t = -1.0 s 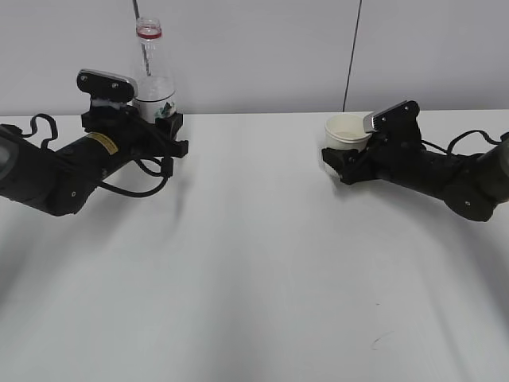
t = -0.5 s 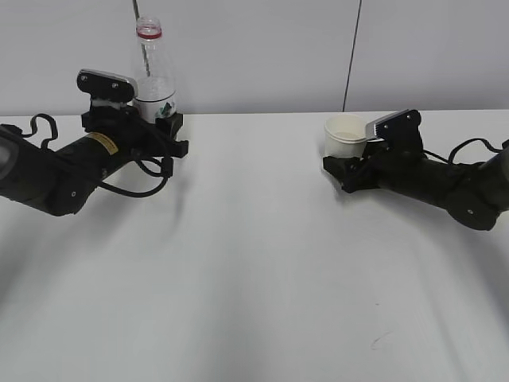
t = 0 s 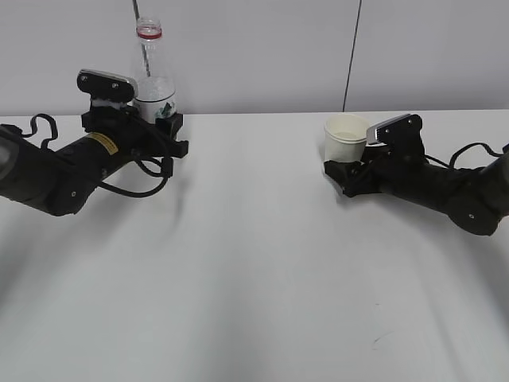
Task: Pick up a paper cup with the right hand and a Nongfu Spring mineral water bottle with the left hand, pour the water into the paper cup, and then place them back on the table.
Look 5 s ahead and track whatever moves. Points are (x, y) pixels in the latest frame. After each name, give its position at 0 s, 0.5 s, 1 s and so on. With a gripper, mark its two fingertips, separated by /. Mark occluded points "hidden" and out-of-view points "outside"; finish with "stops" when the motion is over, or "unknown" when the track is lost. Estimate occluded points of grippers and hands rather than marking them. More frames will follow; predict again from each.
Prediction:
clear water bottle with red label: (159, 98) (159, 98) (159, 97) (156, 96) (155, 99) (157, 109) (158, 117) stops
robot's left gripper: (159, 111)/(179, 117) (159, 111)/(179, 117) (159, 111)/(179, 117) (157, 112)/(178, 117) (157, 114)/(178, 118) (162, 127)/(182, 131) (163, 130)/(183, 134) (162, 130)/(185, 134) (157, 125)/(188, 132) (140, 137)/(174, 142) (107, 96)/(146, 101)
robot's right gripper: (330, 167)/(356, 156) (340, 171)/(367, 159) (352, 153)/(381, 140) (375, 143)/(408, 132) (374, 144)/(406, 132) (370, 145)/(402, 133) (368, 147)/(399, 135) (367, 147)/(399, 136) (366, 145)/(397, 134) (366, 145)/(397, 134) (367, 124)/(400, 111)

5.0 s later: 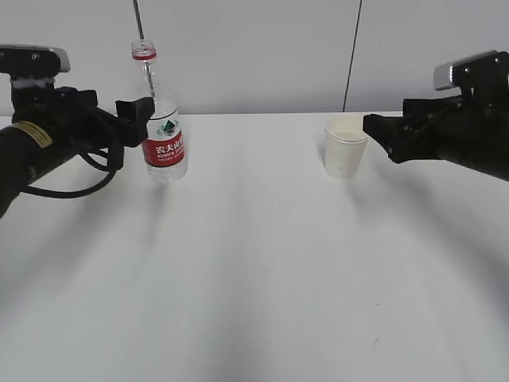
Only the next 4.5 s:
robot's left gripper: (107, 96)/(146, 101) (85, 72)/(129, 81) (6, 146)/(57, 155) outside outside stops
robot's right gripper: (367, 124)/(400, 111) (387, 142)/(424, 123) (405, 165)/(441, 149) (472, 80)/outside outside stops

